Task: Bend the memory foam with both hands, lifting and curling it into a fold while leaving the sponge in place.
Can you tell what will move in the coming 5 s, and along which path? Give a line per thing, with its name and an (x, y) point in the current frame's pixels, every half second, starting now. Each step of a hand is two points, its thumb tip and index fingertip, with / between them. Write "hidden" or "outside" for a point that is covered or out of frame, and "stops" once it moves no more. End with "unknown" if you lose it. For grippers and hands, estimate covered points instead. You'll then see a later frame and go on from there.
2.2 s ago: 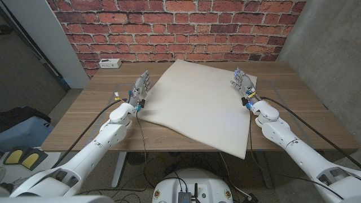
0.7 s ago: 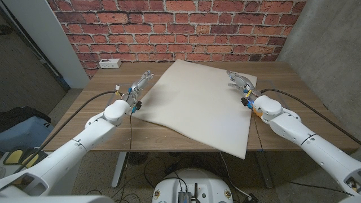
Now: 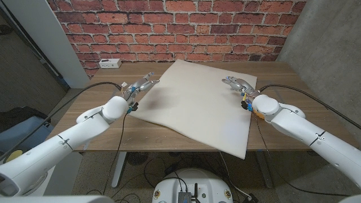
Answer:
left robot hand: (159, 81)/(153, 73) (159, 85)/(153, 74) (157, 88)/(152, 76) (156, 91)/(151, 78) (155, 97)/(151, 82) (152, 102)/(152, 87) (150, 106)/(151, 90) (148, 110)/(150, 92) (146, 113)/(149, 94) (143, 117)/(148, 96) (141, 118)/(148, 99)
right robot hand: (222, 80)/(227, 78) (219, 85)/(224, 81) (218, 90)/(222, 84) (216, 95)/(221, 88) (216, 100)/(220, 92) (215, 106)/(219, 97) (214, 111)/(219, 102) (213, 117)/(218, 108) (211, 124)/(218, 114) (210, 131)/(218, 119) (207, 135)/(217, 121)

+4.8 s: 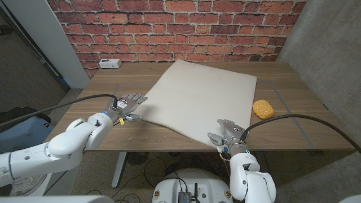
cream memory foam sheet: (200, 103) (200, 103) (200, 103) (200, 103) (200, 103) (200, 103) (201, 103) (201, 104) (201, 100) (200, 96) (200, 95)
left robot hand: (142, 118)/(148, 98) (139, 119)/(147, 100) (136, 118)/(146, 102) (138, 117)/(148, 101) (141, 116)/(152, 100) (144, 117)/(155, 102) (145, 117)/(157, 103) (146, 118)/(158, 103) (146, 118)/(156, 104) (147, 118)/(159, 95) (148, 110)/(157, 92)
right robot hand: (208, 134)/(218, 121) (205, 138)/(216, 121) (203, 140)/(213, 122) (204, 144)/(212, 123) (204, 147)/(211, 125) (206, 147)/(210, 128) (207, 142)/(210, 125) (208, 138)/(210, 122) (209, 132)/(210, 118) (210, 120)/(211, 109) (213, 119)/(214, 108)

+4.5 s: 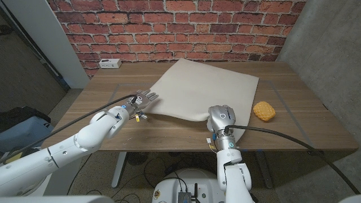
cream memory foam sheet: (200, 96) (200, 95) (201, 94) (200, 92) (197, 91) stops
left robot hand: (147, 118)/(159, 95) (148, 110)/(157, 92) (148, 102)/(156, 90) (148, 96)/(154, 87) (145, 95)/(151, 86) (143, 95)/(149, 86) (141, 95)/(147, 87) (141, 95)/(147, 86) (144, 93)/(148, 84) stops
right robot hand: (210, 120)/(211, 109) (213, 119)/(214, 108) (216, 118)/(217, 107) (219, 118)/(221, 107) (221, 122)/(223, 108) (221, 128)/(226, 108) (218, 133)/(226, 110) (212, 136)/(223, 112) (205, 136)/(218, 112) (218, 125)/(220, 113) (227, 122)/(229, 110)

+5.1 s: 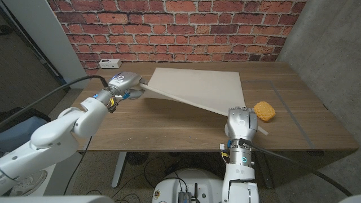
cream memory foam sheet: (195, 92) (195, 93) (195, 94) (196, 95) (193, 93) (190, 90) (189, 86) (188, 82) (190, 79) (191, 78) (192, 77)
left robot hand: (143, 91)/(146, 83) (143, 93)/(146, 85) (143, 95)/(145, 86) (143, 97)/(145, 87) (138, 92)/(142, 82) (134, 82)/(136, 72) (134, 75)/(135, 64) (138, 69)/(137, 57) (141, 66)/(138, 54) (145, 64)/(141, 52) (148, 62)/(144, 51)
right robot hand: (228, 122)/(230, 110) (231, 122)/(233, 110) (233, 122)/(236, 110) (234, 122)/(237, 111) (234, 115)/(235, 103) (231, 102)/(231, 91) (226, 92)/(226, 81) (225, 82)/(225, 72) (225, 74)/(226, 64) (225, 70)/(227, 61) (225, 66)/(227, 57)

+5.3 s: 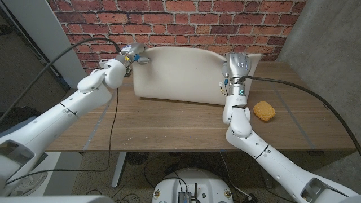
left robot hand: (151, 60)/(147, 50) (153, 61)/(150, 50) (156, 62)/(153, 51) (157, 59)/(154, 50) (159, 57)/(155, 50) (163, 56)/(156, 49) (166, 55)/(157, 48) (166, 55)/(157, 47) (165, 54)/(156, 47) stops
right robot hand: (225, 64)/(228, 54) (225, 61)/(228, 52) (224, 58)/(228, 49) (220, 57)/(229, 42) (215, 58)/(226, 40) (208, 62)/(215, 46) (202, 67)/(208, 55) (198, 74)/(202, 64) (195, 79)/(198, 68) (192, 82)/(196, 70) (189, 85)/(193, 72)

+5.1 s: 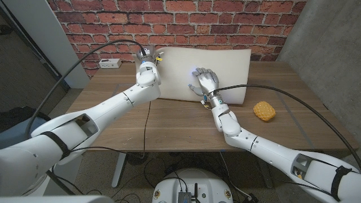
left robot hand: (164, 52)/(155, 48) (163, 54)/(154, 47) (163, 55)/(154, 46) (165, 56)/(154, 40) (164, 54)/(159, 36) (169, 67)/(165, 50) (171, 80)/(170, 62) (171, 91)/(172, 72) (167, 93)/(166, 75) (164, 89)/(159, 70) (162, 85)/(158, 69)

